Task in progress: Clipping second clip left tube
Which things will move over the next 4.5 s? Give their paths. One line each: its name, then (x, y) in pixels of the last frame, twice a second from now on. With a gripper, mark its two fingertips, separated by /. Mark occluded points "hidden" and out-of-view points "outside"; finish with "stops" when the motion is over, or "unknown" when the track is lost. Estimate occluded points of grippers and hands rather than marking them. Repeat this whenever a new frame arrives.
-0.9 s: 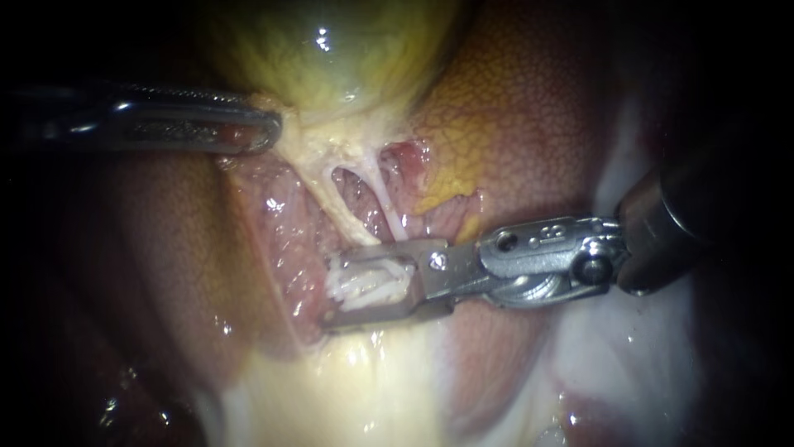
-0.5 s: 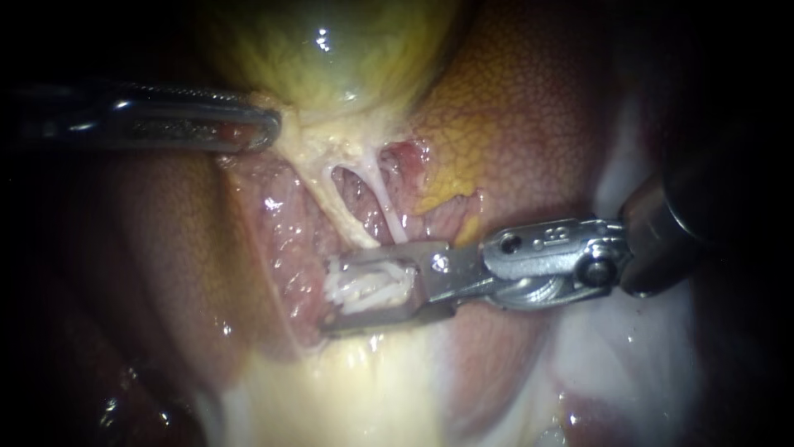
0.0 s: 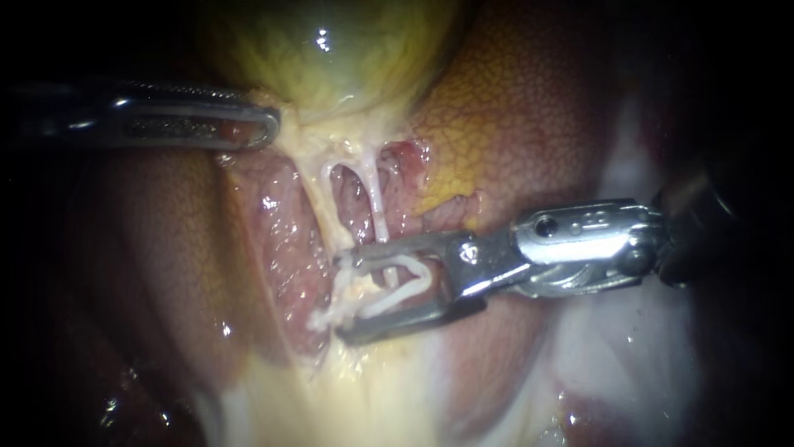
white surgical clip: (385, 286) (406, 286) (412, 284) (418, 282) (404, 287) (384, 293) (365, 299) (341, 304) (335, 295) (335, 287)
right gripper: (337, 260)/(340, 337) (355, 257)/(363, 343) (362, 256)/(371, 339) (369, 256)/(379, 336) (355, 260)/(366, 340) (335, 266)/(347, 346) (315, 272)/(329, 351) (284, 278)/(308, 362) (277, 284)/(292, 336) (277, 287)/(283, 315)

